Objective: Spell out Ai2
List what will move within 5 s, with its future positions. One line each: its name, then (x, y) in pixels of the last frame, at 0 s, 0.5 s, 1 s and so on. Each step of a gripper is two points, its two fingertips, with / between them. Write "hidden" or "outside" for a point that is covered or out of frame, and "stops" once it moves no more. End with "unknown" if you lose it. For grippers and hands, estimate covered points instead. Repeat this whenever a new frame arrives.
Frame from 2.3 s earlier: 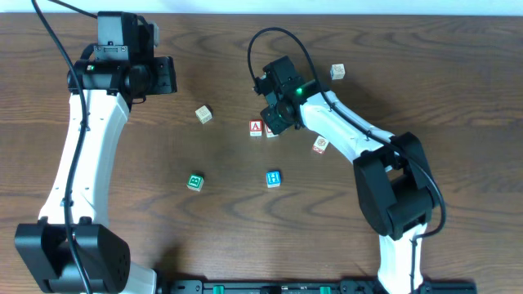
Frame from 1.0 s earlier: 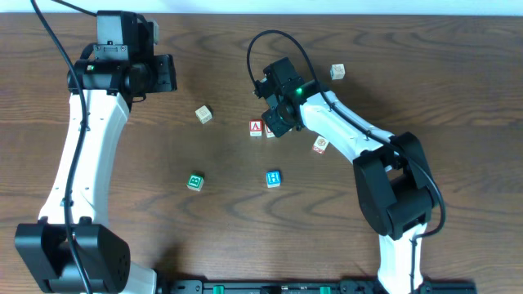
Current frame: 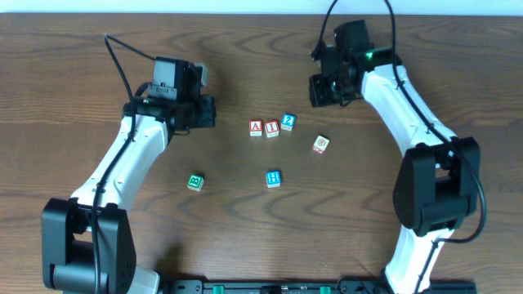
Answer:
robot's left gripper: (211, 110)/(212, 110) (232, 125)/(232, 125) (238, 124)/(238, 124) (242, 125)/(242, 125) (243, 125)/(244, 124) (247, 123)/(247, 123) (248, 125)/(248, 125) stops
robot's right gripper: (311, 98)/(311, 98) (300, 126)/(300, 126) (298, 129)/(298, 129) (297, 125)/(297, 125) (295, 128)/(295, 128) (294, 127)/(294, 127) (293, 123)/(293, 123) (296, 121)/(296, 121) (295, 118)/(295, 118) (294, 115)/(294, 115) (291, 105)/(291, 105)

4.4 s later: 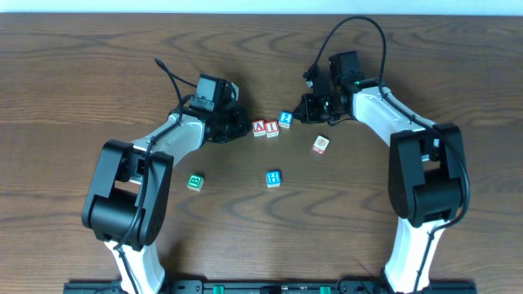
robot's right gripper: (294, 115)/(294, 115) (291, 105)/(291, 105) (289, 106)/(289, 106) (285, 113)/(285, 113) (282, 111)/(282, 111) (279, 111)/(279, 111) (278, 112)/(278, 112) (277, 113)/(277, 113) (277, 117)/(277, 117) (290, 96)/(290, 96) (296, 125)/(296, 125)

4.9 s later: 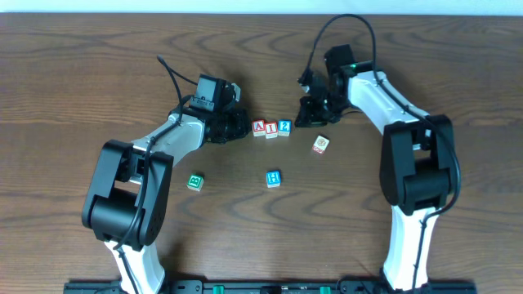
robot's left gripper: (250, 127)/(251, 127) (251, 125)/(251, 125) (251, 125)/(251, 125) (250, 128)/(251, 127) (227, 126)/(227, 126) (221, 116)/(222, 116) (204, 111)/(205, 111) stops
robot's right gripper: (297, 125)/(297, 125) (291, 124)/(291, 124) (289, 123)/(289, 123) (291, 122)/(291, 122) (305, 124)/(305, 124) (287, 146)/(287, 146) (280, 145)/(280, 145) (277, 148)/(277, 148) (275, 145)/(275, 145) (271, 142)/(271, 142) (270, 140)/(270, 140)

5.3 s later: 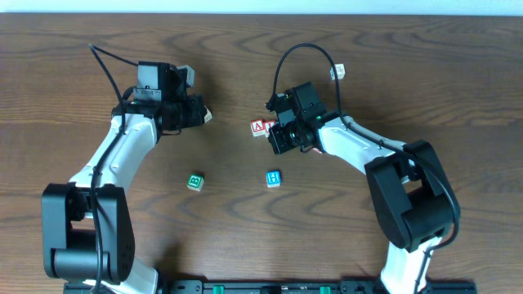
robot's left gripper: (204, 109)/(205, 109) (235, 105)/(235, 105) (247, 109)/(247, 109) (251, 110)/(251, 110) (256, 113)/(257, 113) (255, 117)/(256, 116) (257, 117)/(258, 117) (259, 118)/(259, 118) (259, 118)/(260, 118) (238, 97)/(238, 96) (215, 95)/(217, 94)
robot's right gripper: (270, 141)/(270, 141) (270, 141)/(270, 141) (271, 142)/(271, 142) (271, 142)/(271, 142) (271, 143)/(271, 143) (271, 144)/(271, 144) (271, 144)/(271, 144) (271, 144)/(271, 144) (272, 145)/(272, 145) (294, 110)/(294, 110) (331, 97)/(335, 96)

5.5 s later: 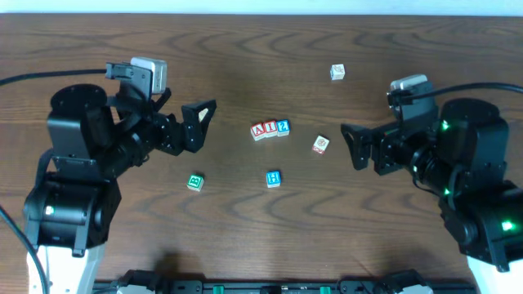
robot's left gripper: (172, 90)/(215, 106) (154, 114)/(201, 126) (119, 170)/(165, 171) (123, 189)/(165, 185) stops
robot's right gripper: (343, 127)/(390, 112) (341, 130)/(388, 116) (341, 130)/(388, 116) (341, 130)/(388, 116) (341, 130)/(388, 116) (341, 130)/(388, 116) (342, 133)/(389, 119) (367, 173)/(416, 156) (363, 206)/(408, 194) (355, 215)/(395, 203) (354, 215)/(394, 203)

